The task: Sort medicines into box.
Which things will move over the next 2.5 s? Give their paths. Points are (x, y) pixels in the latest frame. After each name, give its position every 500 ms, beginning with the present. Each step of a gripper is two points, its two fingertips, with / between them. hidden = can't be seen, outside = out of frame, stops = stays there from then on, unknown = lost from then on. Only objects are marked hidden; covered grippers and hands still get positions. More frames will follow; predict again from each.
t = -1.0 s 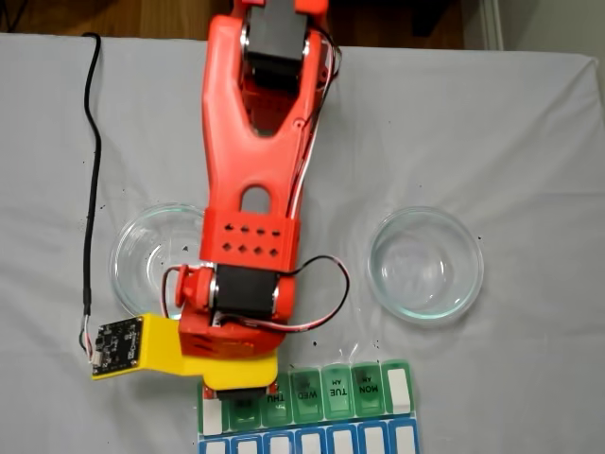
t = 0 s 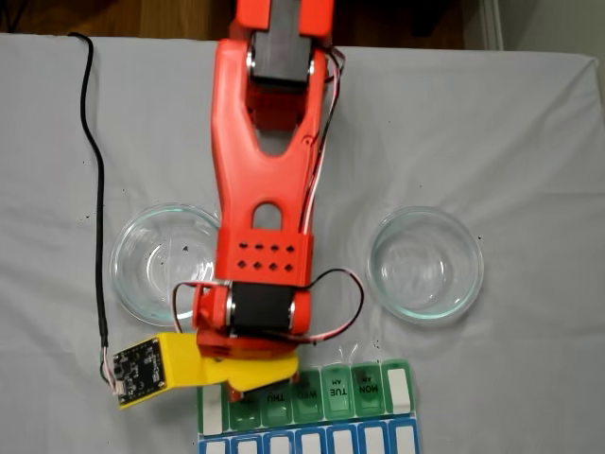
gripper: (263, 353)/(263, 353) (264, 343)/(264, 343) (297, 253)/(297, 253) (288, 196)/(288, 197) stops

